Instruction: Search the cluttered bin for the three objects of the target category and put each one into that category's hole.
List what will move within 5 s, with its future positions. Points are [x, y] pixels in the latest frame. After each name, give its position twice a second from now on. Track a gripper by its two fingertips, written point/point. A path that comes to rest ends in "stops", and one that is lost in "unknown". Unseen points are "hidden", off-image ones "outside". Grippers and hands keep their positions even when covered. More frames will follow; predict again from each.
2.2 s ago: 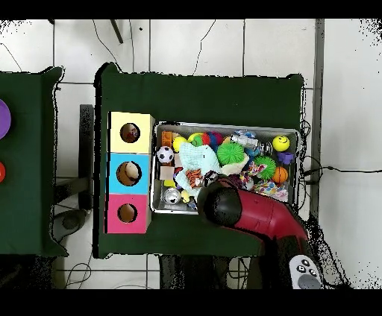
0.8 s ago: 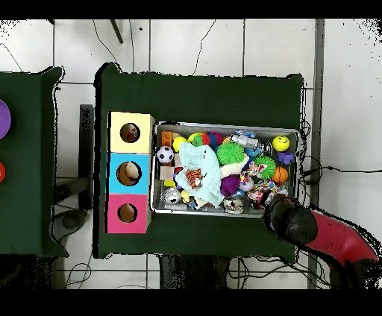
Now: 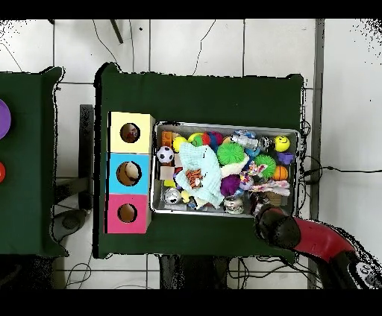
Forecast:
gripper: [256, 203]/[266, 207] [253, 202]/[262, 206] [258, 203]/[268, 208] [261, 196]/[271, 201] [256, 189]/[267, 194] [256, 181]/[266, 185] [261, 167]/[272, 172] [261, 163]/[272, 168] [259, 165]/[270, 169] [264, 166]/[274, 171] [270, 168]/[281, 173]

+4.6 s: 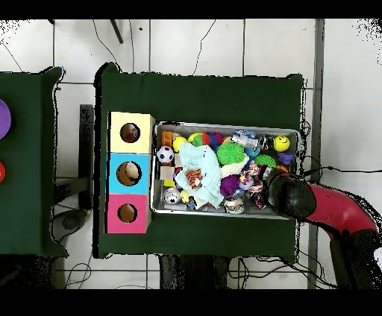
multicolored polka-dot cloth: [270, 188] [270, 188] [270, 189] [269, 190] [269, 192] [270, 191] [269, 192] [265, 188] [255, 181] [233, 171] [199, 163]
gripper: [265, 167]/[275, 171] [271, 168]/[282, 174] [276, 177]/[287, 182] [277, 189]/[287, 194] [271, 194]/[281, 199] [279, 194]/[279, 194] [274, 199]/[274, 199] [273, 197]/[273, 197] [261, 189]/[261, 189] [237, 179]/[237, 179] [209, 170]/[209, 170]

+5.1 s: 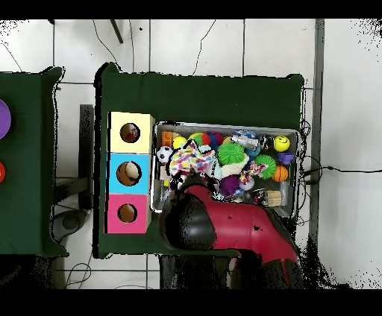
multicolored polka-dot cloth: [192, 161] [161, 163] [152, 160] [151, 154] [151, 141] [149, 125] [145, 125] [127, 132] [118, 135] [127, 134] [134, 134]
gripper: [200, 169]/[200, 169] [164, 170]/[164, 170] [154, 169]/[154, 169] [154, 163]/[154, 163] [152, 150]/[152, 150] [152, 132]/[152, 132] [147, 132]/[147, 132] [128, 139]/[128, 139] [118, 144]/[118, 144] [127, 143]/[127, 143] [137, 142]/[137, 142]

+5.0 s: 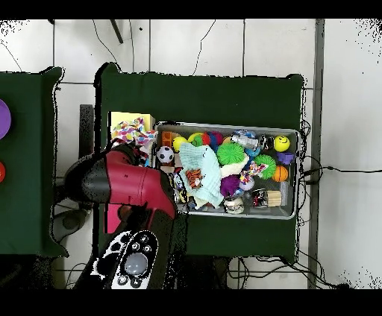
gripper: [138, 142]/[138, 142] [142, 144]/[142, 144] [136, 142]/[148, 148] [135, 145]/[147, 151] [136, 147]/[147, 153] [133, 142]/[144, 149] [131, 139]/[143, 145] [126, 129]/[138, 136] [129, 126]/[129, 126] [132, 130]/[132, 130] [133, 131]/[133, 131]

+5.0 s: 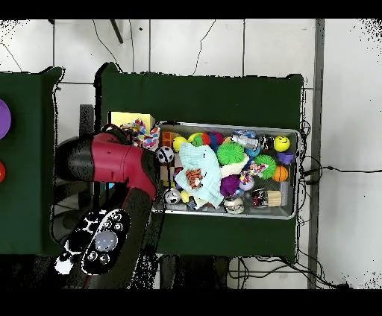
multicolored polka-dot cloth: [137, 136] [137, 136] [137, 136] [135, 134] [133, 133] [133, 132] stops
gripper: [132, 130]/[132, 130] [133, 133]/[133, 133] [132, 131]/[132, 131] [134, 126]/[134, 126] [133, 125]/[133, 125] [133, 125]/[133, 125] [133, 125]/[133, 125] [132, 125]/[132, 125] [130, 131]/[130, 131] [125, 133]/[125, 133] [125, 131]/[125, 131]

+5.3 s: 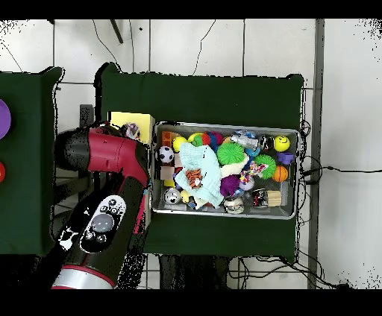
gripper: [124, 131]/[124, 131] [124, 130]/[124, 130] [125, 130]/[125, 130] [132, 120]/[132, 120] [148, 106]/[148, 106] [144, 106]/[144, 106] [140, 110]/[140, 110] [138, 117]/[138, 117] [136, 119]/[136, 119] [137, 118]/[137, 118] [136, 124]/[136, 124]

